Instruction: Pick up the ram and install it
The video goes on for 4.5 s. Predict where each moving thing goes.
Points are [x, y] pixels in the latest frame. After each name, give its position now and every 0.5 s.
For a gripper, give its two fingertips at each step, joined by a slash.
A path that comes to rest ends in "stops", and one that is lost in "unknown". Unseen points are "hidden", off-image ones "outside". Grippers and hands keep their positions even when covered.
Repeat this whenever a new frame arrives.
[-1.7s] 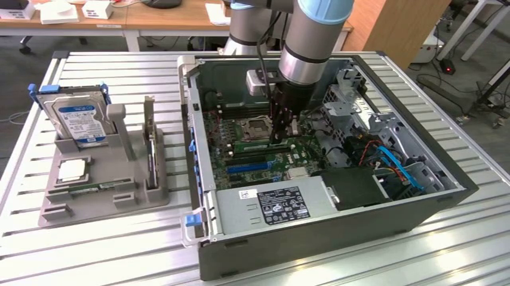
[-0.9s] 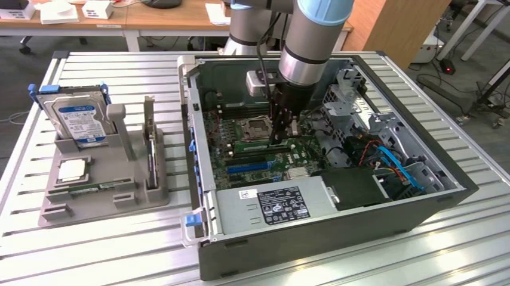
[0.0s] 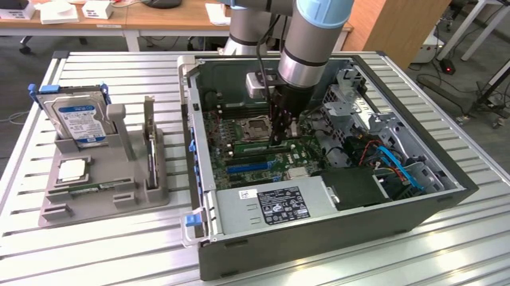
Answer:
gripper: [274, 143]/[274, 143] [274, 143]/[274, 143] [274, 141]/[275, 144] [273, 139]/[275, 146] [273, 139]/[276, 146] [274, 136]/[276, 143] [275, 131]/[278, 138] [276, 127]/[279, 134] stops

